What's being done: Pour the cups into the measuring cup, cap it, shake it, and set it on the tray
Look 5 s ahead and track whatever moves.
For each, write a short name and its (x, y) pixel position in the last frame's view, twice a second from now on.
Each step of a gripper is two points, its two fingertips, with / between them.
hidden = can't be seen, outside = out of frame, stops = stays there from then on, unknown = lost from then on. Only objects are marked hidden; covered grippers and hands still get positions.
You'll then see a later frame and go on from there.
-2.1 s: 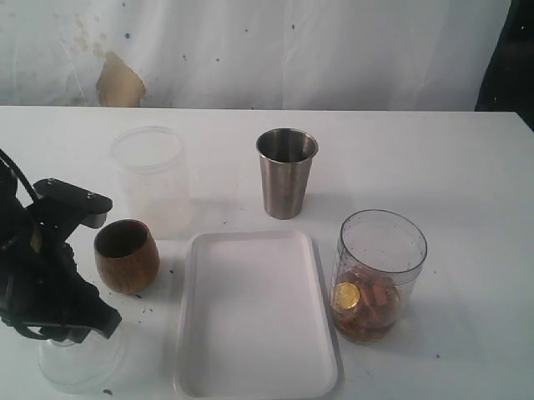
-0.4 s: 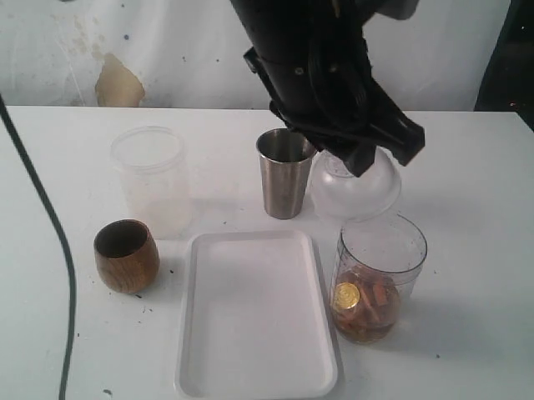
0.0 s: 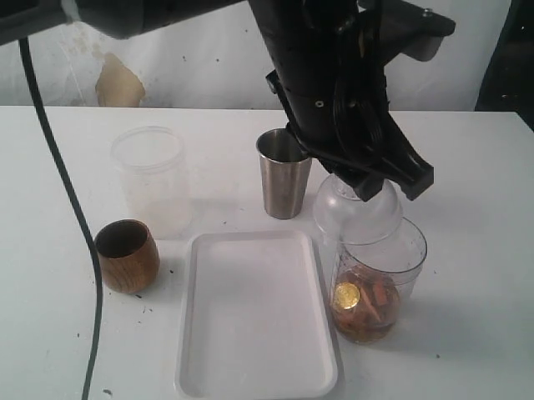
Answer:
clear domed shaker lid: (358, 209) (375, 219) (386, 225) (386, 222) (387, 220) (385, 230) (386, 232) (386, 232) (387, 231) stops
robot's left gripper: (342, 167)/(375, 195) (359, 178)/(393, 206) (366, 187)/(397, 218) (382, 173)/(415, 203) (382, 187)/(414, 217) (381, 198)/(413, 228) (380, 208)/(411, 238) (370, 208)/(415, 249) (354, 210)/(410, 264) (357, 155)/(408, 195) (182, 120)/(182, 120)

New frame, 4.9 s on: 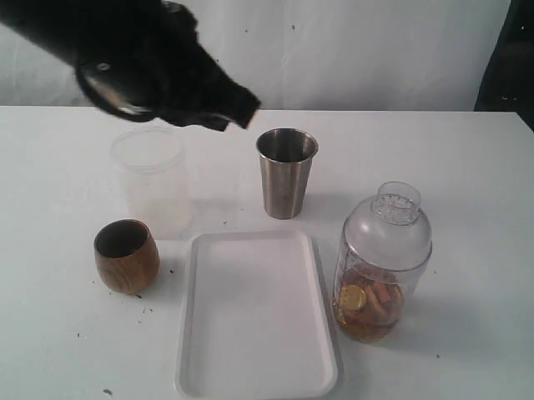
robot's left gripper: (221, 123)/(221, 124) outside outside outside outside outside outside outside stops
robot's right gripper: outside outside outside outside outside outside outside outside (404, 283)/(464, 248) (371, 298)/(436, 262) (352, 292)/(414, 264)

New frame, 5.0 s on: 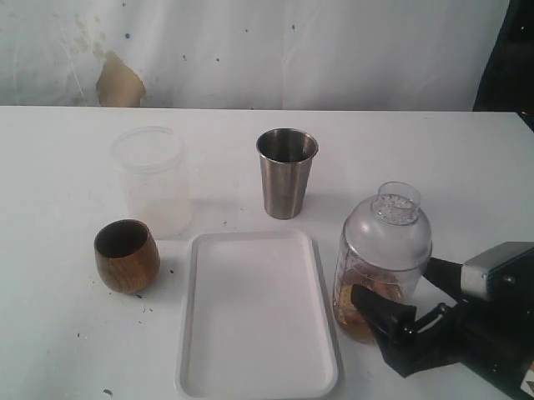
clear domed shaker lid: (389, 227) (383, 221) (382, 210) (377, 148) (385, 93) (296, 138) (295, 150) (330, 98) (346, 38) (271, 48) (200, 96)
clear measuring cup with ingredients: (379, 279) (373, 272) (371, 262) (354, 203) (360, 171) (296, 190) (296, 194) (319, 167) (340, 125) (305, 123) (263, 127)
robot's right gripper: (352, 292)/(414, 264) (325, 273)/(382, 251) (325, 275)/(376, 256) (317, 211)/(372, 185) (298, 184)/(355, 156) (260, 223)/(304, 154) (270, 214)/(315, 149) (283, 174)/(338, 139) (297, 132)/(357, 121) (273, 145)/(326, 110) (265, 145)/(294, 87)

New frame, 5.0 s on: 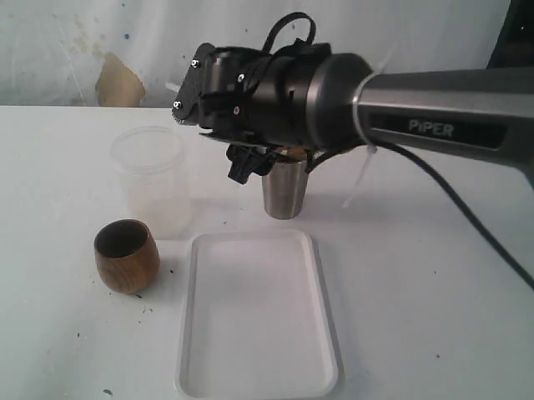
clear domed shaker lid: (200, 96) (190, 102) (194, 92) (171, 104) (167, 104) (163, 104) (165, 104) (166, 104) (157, 110) (152, 113) (163, 108)
clear measuring cup with ingredients: (263, 127) (267, 102) (263, 83) (244, 92) (235, 78) (227, 65) (225, 63) (224, 60) (212, 66) (206, 70) (215, 67)
robot's right gripper: (265, 145)/(294, 87) (271, 130)/(271, 67) (272, 110)/(258, 47) (254, 121)/(232, 50) (249, 108)/(214, 39) (247, 93)/(201, 26) (245, 91)/(197, 25) (249, 88)/(193, 28) (232, 95)/(176, 37) (219, 100)/(161, 44) (237, 93)/(183, 38)

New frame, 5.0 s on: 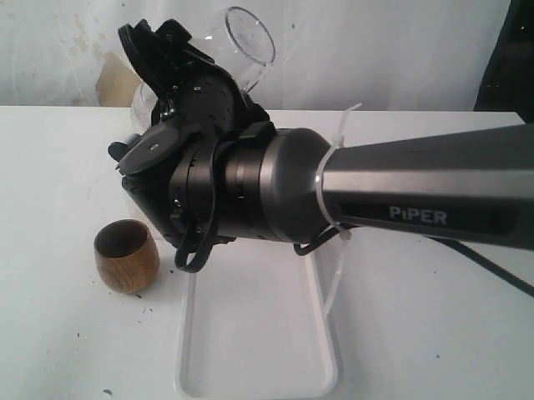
clear domed shaker lid: (163, 108) (159, 111) (138, 60) (150, 17) hidden hidden hidden hidden (328, 50) (390, 55) (430, 3)
clear measuring cup with ingredients: (215, 67) (211, 69) (224, 46) (225, 58) (289, 60) (354, 62) (368, 56) (360, 90) (366, 125) (400, 135) (413, 98)
robot's right gripper: (237, 93)/(183, 38) (232, 95)/(179, 39) (227, 79)/(204, 2) (221, 83)/(262, 8) (247, 128)/(307, 83) (368, 48)/(449, 58) (329, 68)/(397, 43) (369, 141)/(416, 101) (323, 158)/(375, 128) (336, 151)/(392, 151) (357, 105)/(417, 106)

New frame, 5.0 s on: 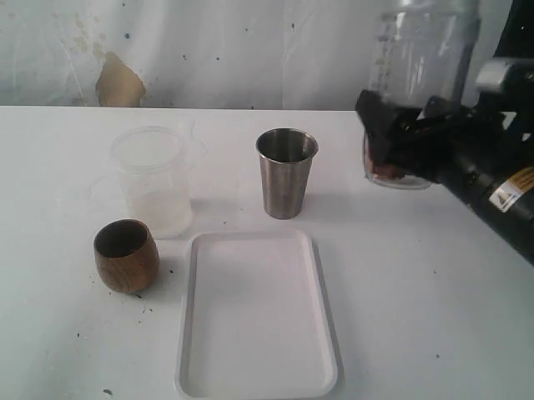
clear domed shaker lid: (430, 3) (292, 121) (219, 185) (206, 195) (200, 203) (222, 208) (244, 213) (244, 211) (245, 211) (245, 214) (244, 216)
clear measuring cup with ingredients: (413, 98) (307, 200) (253, 242) (243, 248) (236, 254) (238, 264) (241, 273) (242, 272) (244, 272) (245, 276) (244, 277)
robot's left gripper: outside outside outside outside (22, 242)/(22, 242) (148, 241)/(149, 241) (196, 233)/(196, 233) (114, 254)/(114, 254) (40, 231)/(40, 231) outside outside
robot's right gripper: (357, 105)/(417, 106) (273, 220)/(319, 189) (226, 279)/(257, 232) (214, 284)/(243, 232) (213, 291)/(240, 237) (212, 295)/(239, 240) (212, 300)/(237, 244) (212, 299)/(237, 243) (219, 297)/(246, 244) (218, 299)/(245, 246) (218, 311)/(251, 252)

